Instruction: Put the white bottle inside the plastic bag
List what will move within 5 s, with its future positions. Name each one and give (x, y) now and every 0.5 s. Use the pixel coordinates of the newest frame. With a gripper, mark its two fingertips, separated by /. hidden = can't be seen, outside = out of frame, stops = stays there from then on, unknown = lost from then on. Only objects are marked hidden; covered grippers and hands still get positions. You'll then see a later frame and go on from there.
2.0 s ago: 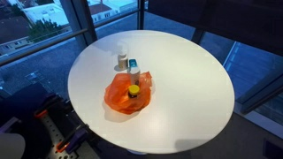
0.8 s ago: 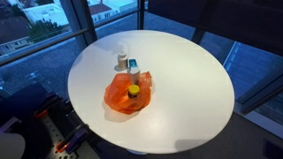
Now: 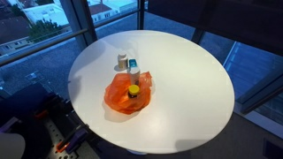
white pill bottle: (122, 61) (122, 61) (122, 61) (122, 61) (122, 61) (122, 61) (122, 61) (124, 56) (127, 46) (129, 49) (126, 62)
gripper: outside (107, 13)/(97, 9) (118, 20)/(108, 15) (119, 24)/(109, 18) (125, 40)/(116, 33) (127, 51)/(118, 45) (126, 57)/(119, 52) (125, 53)/(121, 50) (129, 39)/(124, 36) (132, 43)/(128, 40) (129, 58)/(125, 53)

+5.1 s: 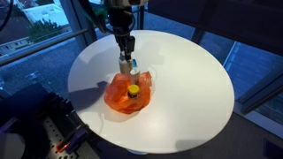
white pill bottle: (126, 64) (122, 78) (126, 86) (131, 89) (132, 93) (131, 94) (131, 94) (131, 94) (130, 93) (129, 92) (130, 90)
dark jar with yellow lid: (134, 92) (134, 92) (139, 94) (142, 94) stops
gripper: (128, 60)/(124, 55) (124, 74)/(120, 69) (129, 81)/(125, 76) (132, 86)/(128, 80) (134, 89)/(128, 81) (130, 90)/(120, 78) (128, 91)/(117, 79) (132, 90)/(121, 79) (130, 92)/(119, 81) (126, 96)/(116, 85) (122, 92)/(118, 88)

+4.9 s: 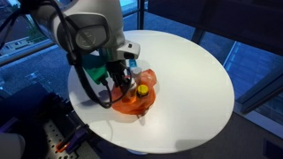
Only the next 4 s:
gripper: (123, 94)/(118, 87) (120, 88)/(120, 88) (117, 82)/(117, 82) (108, 77)/(108, 77) (108, 71)/(108, 70) (112, 79)/(104, 72) (117, 69)/(106, 60) (107, 55)/(98, 47) (99, 33)/(88, 25)

